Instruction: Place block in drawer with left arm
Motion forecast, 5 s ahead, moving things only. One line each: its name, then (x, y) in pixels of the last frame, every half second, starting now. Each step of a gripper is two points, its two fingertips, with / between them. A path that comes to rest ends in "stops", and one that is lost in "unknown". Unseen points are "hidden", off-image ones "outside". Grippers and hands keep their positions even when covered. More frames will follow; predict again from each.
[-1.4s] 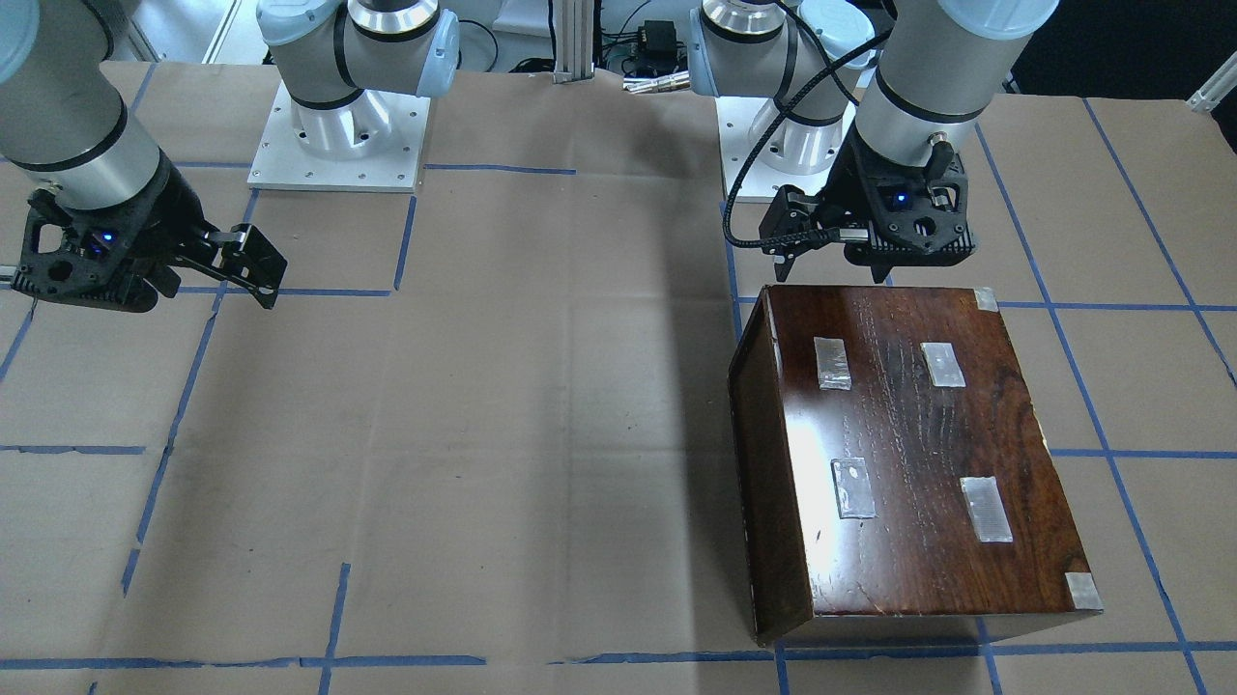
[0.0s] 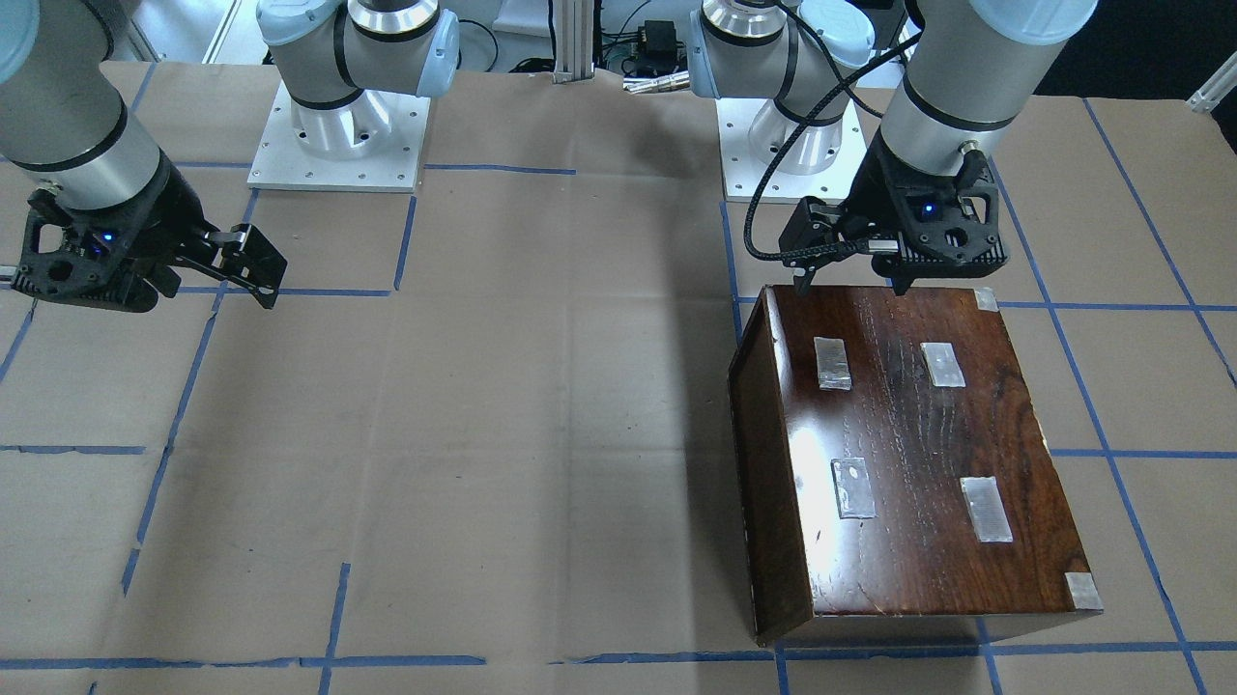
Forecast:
robot's left gripper: (894, 290)/(804, 289) (981, 301)/(890, 301) (1085, 316)/(998, 314) (1154, 349)/(1075, 343) (1169, 392)/(1102, 383) (1132, 411)/(1072, 398) (1108, 426)/(1052, 412) (1095, 437)/(1042, 423) (1089, 444)/(1037, 430) (1083, 453)/(1033, 440) (1079, 462)/(1029, 449)

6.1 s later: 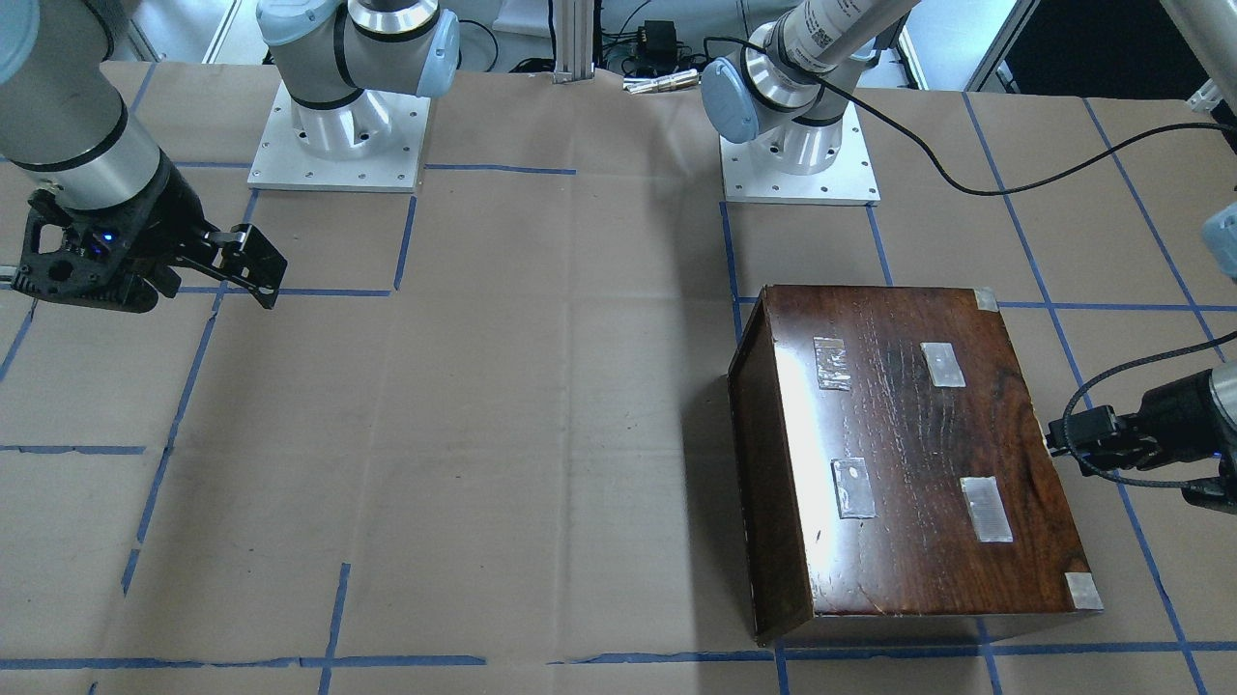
light wooden drawer: hidden (951, 458) (969, 458) (986, 458) (1018, 458) (1037, 458) (1049, 458) stops
robot's left gripper: (1077, 468)/(1027, 456) (1097, 472)/(1047, 459) (1132, 465)/(1082, 452) (1149, 460)/(1097, 449) (1176, 456)/(1125, 445) (1192, 453)/(1138, 442) (1223, 442)/(1168, 433) outside/(1223, 433) outside outside outside

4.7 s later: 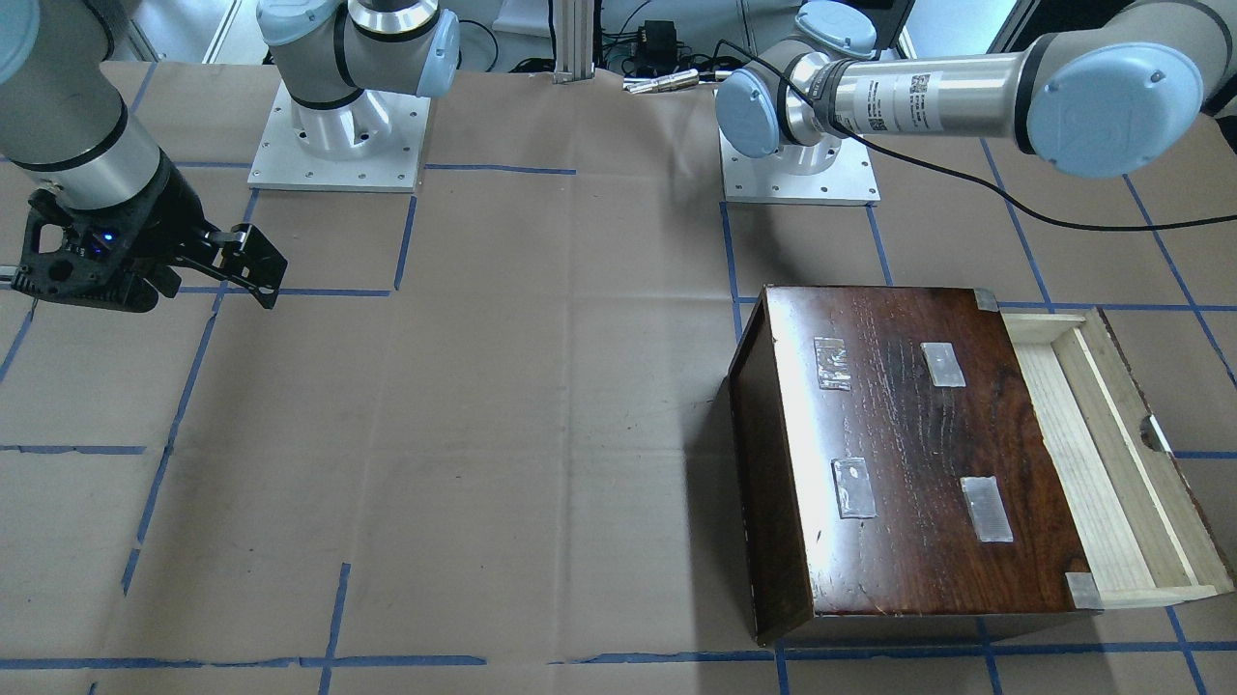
robot's left gripper: outside outside outside outside outside outside outside outside outside outside (1186, 366)/(1148, 365)

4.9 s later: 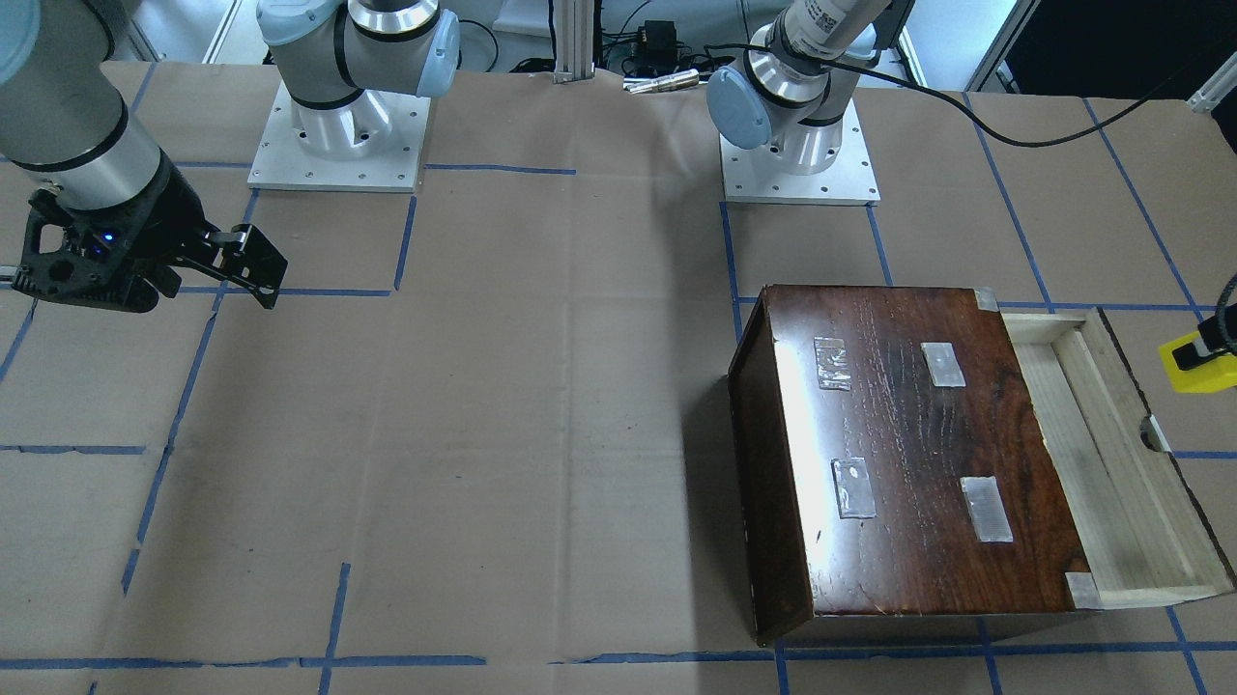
yellow block: (1200, 363) (1157, 374) (1114, 385) (1080, 396) (1076, 407) (1050, 428) (1047, 431) stops
robot's left gripper: (1211, 365)/(1174, 363) (1119, 369)/(1077, 370) (1091, 388)/(1048, 388) (1088, 395)/(1046, 396) (1086, 406)/(1045, 407) (1090, 406)/(1044, 408) (1118, 402)/(1046, 405) (1150, 379)/(1073, 383) (1141, 335)/(1061, 342) (1071, 312)/(990, 321) (976, 283)/(892, 290)

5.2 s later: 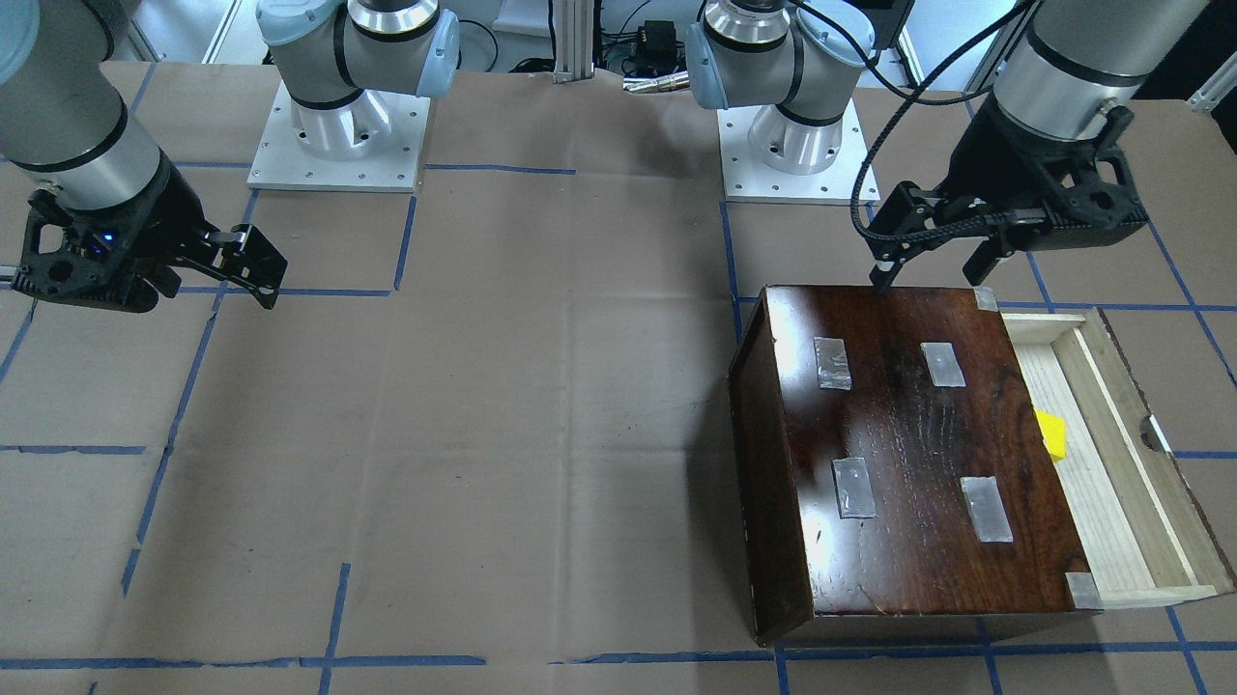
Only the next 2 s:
robot's left gripper: (949, 278)/(864, 283) (900, 273)/(812, 276) (881, 273)/(794, 274) (865, 270)/(777, 265) (864, 269)/(775, 259)

